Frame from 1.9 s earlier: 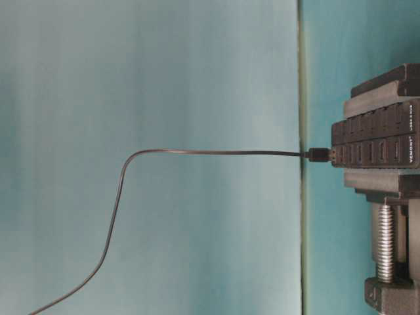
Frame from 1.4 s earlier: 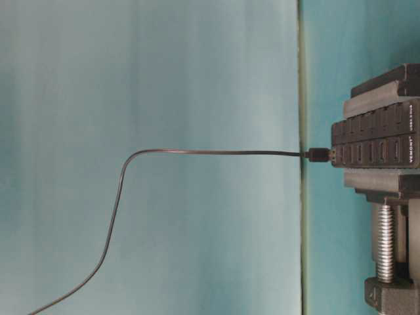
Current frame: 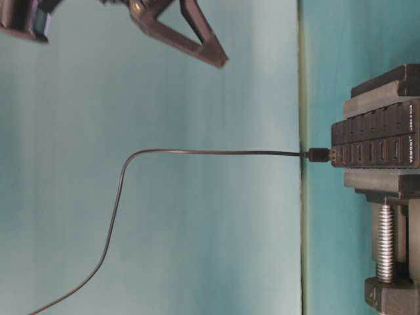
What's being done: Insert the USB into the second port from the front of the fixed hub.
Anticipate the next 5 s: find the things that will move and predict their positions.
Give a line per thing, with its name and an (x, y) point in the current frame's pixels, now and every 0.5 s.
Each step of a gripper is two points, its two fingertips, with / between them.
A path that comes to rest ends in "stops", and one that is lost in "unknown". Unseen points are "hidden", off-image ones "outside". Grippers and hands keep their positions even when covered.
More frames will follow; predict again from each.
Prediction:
black USB plug with cable: (320, 155) (320, 155) (320, 155) (320, 155) (320, 155) (320, 155) (320, 155) (320, 155) (320, 155) (320, 156) (284, 155)
black robot gripper: (224, 64)/(222, 63) (252, 95)/(250, 95) (284, 121)/(282, 120) (296, 133)/(294, 132) (301, 137)/(296, 135) (307, 140)/(298, 138) (316, 150)/(306, 148) (323, 160)/(313, 156) (312, 161)/(306, 158) (306, 162)/(303, 160) (268, 159)/(265, 158)

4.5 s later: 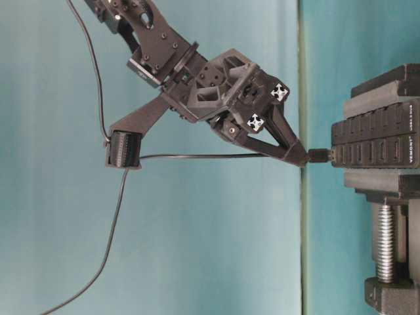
black USB plug with cable: (320, 156) (284, 155) (233, 147) (235, 150) (250, 155) (284, 160) (314, 159) (342, 153) (356, 151) stops
black robot gripper: (306, 162)/(303, 160) (268, 159)/(265, 158) (214, 152)/(212, 150) (215, 156)/(213, 154) (228, 160)/(226, 158) (259, 166)/(257, 164) (291, 166)/(289, 164) (319, 160)/(316, 157) (335, 159)/(331, 156) (339, 158)/(335, 155) (341, 162)/(337, 159)

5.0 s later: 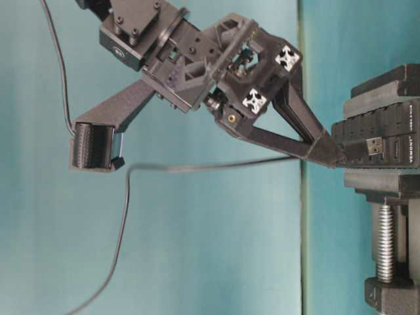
black robot gripper: (341, 161)/(337, 159) (341, 168)/(337, 165) (341, 171)/(337, 167) (344, 167)/(340, 164) (349, 161)/(345, 159) (351, 160)/(347, 157) (358, 163)/(354, 161) (359, 164)/(355, 161) (381, 162)/(348, 160) (388, 160)/(345, 159) (373, 153)/(335, 152)

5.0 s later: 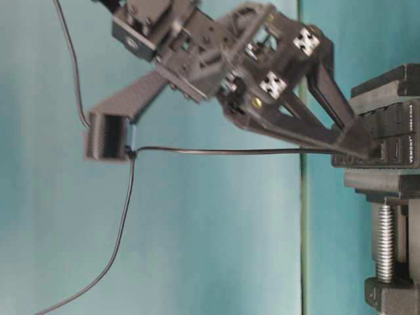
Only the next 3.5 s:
black robot gripper: (373, 153)/(335, 152) (331, 123)/(301, 125) (332, 123)/(301, 125) (332, 123)/(301, 125) (332, 123)/(301, 125) (331, 124)/(300, 126) (329, 125)/(299, 127) (326, 129)/(296, 130)

